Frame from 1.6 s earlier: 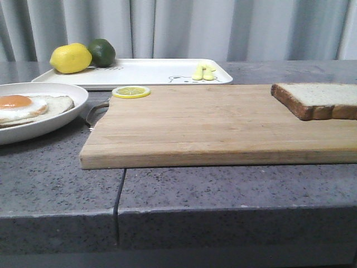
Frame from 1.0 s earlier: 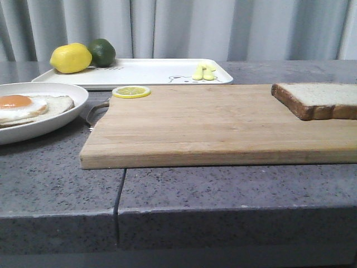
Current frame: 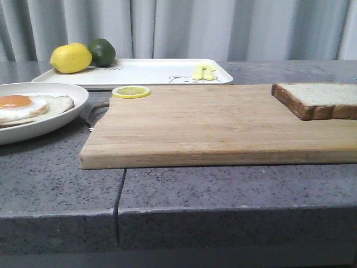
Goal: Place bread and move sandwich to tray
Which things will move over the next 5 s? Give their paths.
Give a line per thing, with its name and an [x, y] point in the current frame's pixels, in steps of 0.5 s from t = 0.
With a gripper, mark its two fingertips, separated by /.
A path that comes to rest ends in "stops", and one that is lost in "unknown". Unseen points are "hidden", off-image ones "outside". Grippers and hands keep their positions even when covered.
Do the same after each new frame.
bread slice with brown crust: [325, 101] [324, 101] [323, 95] [306, 69] [213, 12] [102, 17] [36, 44] [20, 66] [21, 81] [24, 84] [26, 86]
robot's right gripper: outside outside outside outside outside outside [60, 26]/[68, 35] [49, 50]/[57, 58] [57, 64]/[65, 72] [51, 65]/[72, 84] [46, 62]/[75, 87]

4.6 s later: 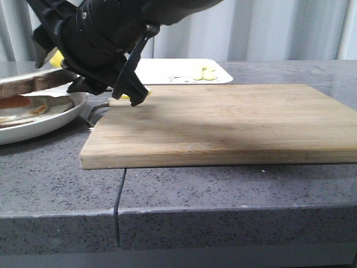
robot's right gripper: [48, 63]/[74, 86] [46, 62]/[75, 87] [78, 10]/[108, 34] outside outside outside stops

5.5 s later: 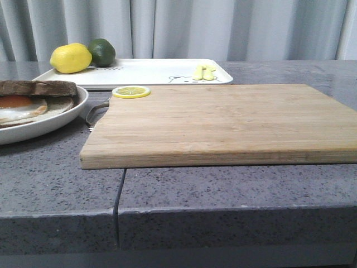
bread slice with brown crust: [28, 88] [28, 88] [28, 88] [28, 87] [31, 75] [43, 39] [62, 1] [99, 9] [125, 24] [133, 35] [134, 43]
round white plate: [16, 113] [16, 113] [16, 113] [16, 111] [21, 99] [35, 61] [55, 18] [93, 26] [122, 42] [130, 52] [130, 59]
fried egg: [14, 108] [14, 108] [14, 108] [15, 107] [21, 94] [34, 55] [55, 12] [95, 20] [123, 36] [130, 47] [130, 55]
pale bread slice: [23, 112] [23, 112] [23, 112] [24, 111] [28, 100] [40, 62] [59, 18] [97, 25] [125, 41] [133, 51] [133, 59]
robot's left gripper: outside outside outside outside outside outside outside [76, 12]/[77, 11] [109, 26]/[110, 25] [114, 44]/[114, 43] [116, 50]/[117, 49]

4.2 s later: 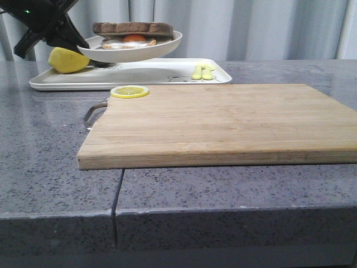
bread slice with brown crust: [133, 30] [133, 38] [134, 46] [134, 54] [135, 54] stops
round white plate: [130, 47] [130, 55] [130, 62] [131, 69] [131, 69] stops
fried egg: [130, 42] [130, 50] [130, 58] [131, 66] [131, 66] stops
pale bread slice: [133, 47] [133, 54] [134, 62] [134, 69] [135, 69] stops
robot's left gripper: [112, 33]/[113, 33] [115, 52]/[115, 51] [116, 50]/[117, 49] [116, 54]/[117, 54] [117, 55]/[117, 54] [114, 56]/[121, 50] [104, 46]/[113, 39] outside outside outside outside

